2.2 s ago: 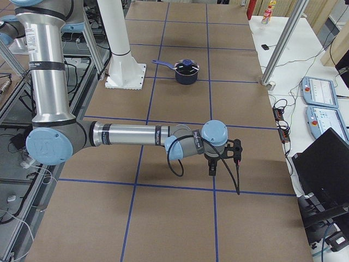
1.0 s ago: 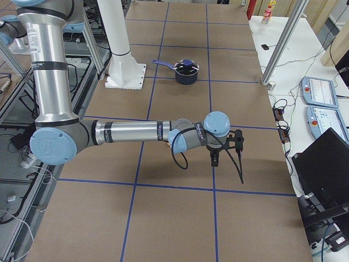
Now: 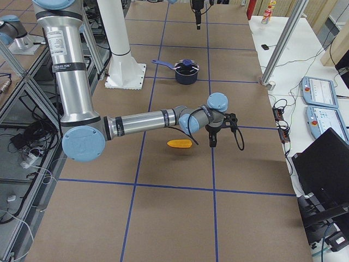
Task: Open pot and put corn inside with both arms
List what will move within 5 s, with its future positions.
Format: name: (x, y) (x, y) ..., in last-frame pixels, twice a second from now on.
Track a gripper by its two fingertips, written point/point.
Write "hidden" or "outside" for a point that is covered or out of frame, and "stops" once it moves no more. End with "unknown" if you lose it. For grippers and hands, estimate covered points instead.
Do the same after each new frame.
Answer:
glass lid with blue knob: (187, 67) (187, 67) (187, 67) (187, 67) (187, 67) (187, 67) (189, 57) (192, 44) (195, 36) (196, 35) (197, 33)
left gripper: (198, 29)/(198, 27) (193, 45)/(193, 42) (190, 56)/(190, 54) (190, 61)/(190, 58) (190, 64)/(190, 61) (189, 64)/(189, 62) (191, 54)/(191, 52) (194, 42)/(194, 40) (195, 34)/(195, 32) (196, 33)/(196, 30) (197, 31)/(197, 29)
right gripper: (213, 147)/(213, 142) (205, 152)/(205, 146) (199, 154)/(199, 149) (197, 153)/(197, 148) (196, 153)/(196, 148) (196, 153)/(196, 147) (193, 152)/(193, 146) (189, 150)/(189, 145) (186, 149)/(186, 144) (184, 147)/(184, 142) (182, 145)/(182, 140)

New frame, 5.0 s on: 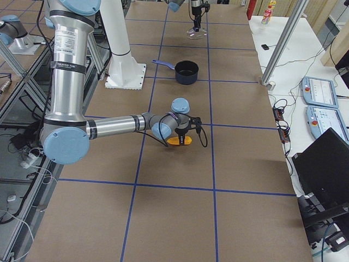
yellow corn cob: (179, 141) (184, 133) (192, 111) (194, 90) (189, 78) (185, 70) (183, 68) (182, 67) (183, 67) (186, 67) (187, 69)
left gripper: (197, 31)/(197, 29) (196, 33)/(196, 30) (196, 34)/(196, 31) (196, 34)/(196, 31) (199, 31)/(199, 28) (201, 26)/(201, 23) (203, 18)/(203, 16) outside outside outside outside
right gripper: (182, 145)/(182, 140) (186, 137)/(186, 133) (194, 114)/(194, 110) (196, 93)/(196, 90) (190, 81)/(190, 78) (185, 73)/(186, 69) (183, 71)/(184, 68) (182, 70)/(182, 67) (183, 70)/(183, 67) (186, 70)/(186, 67) (190, 70)/(190, 67)

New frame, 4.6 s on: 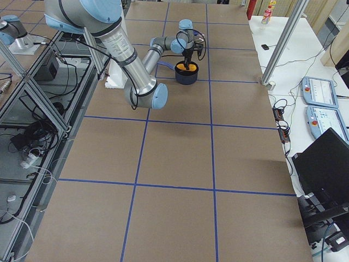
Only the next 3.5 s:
right gripper: (187, 70)/(187, 67) (191, 70)/(191, 67) (196, 73)/(196, 69) (213, 102)/(214, 99) (229, 132)/(232, 129) (232, 149)/(236, 147) (227, 160)/(231, 158) (222, 171)/(225, 168)

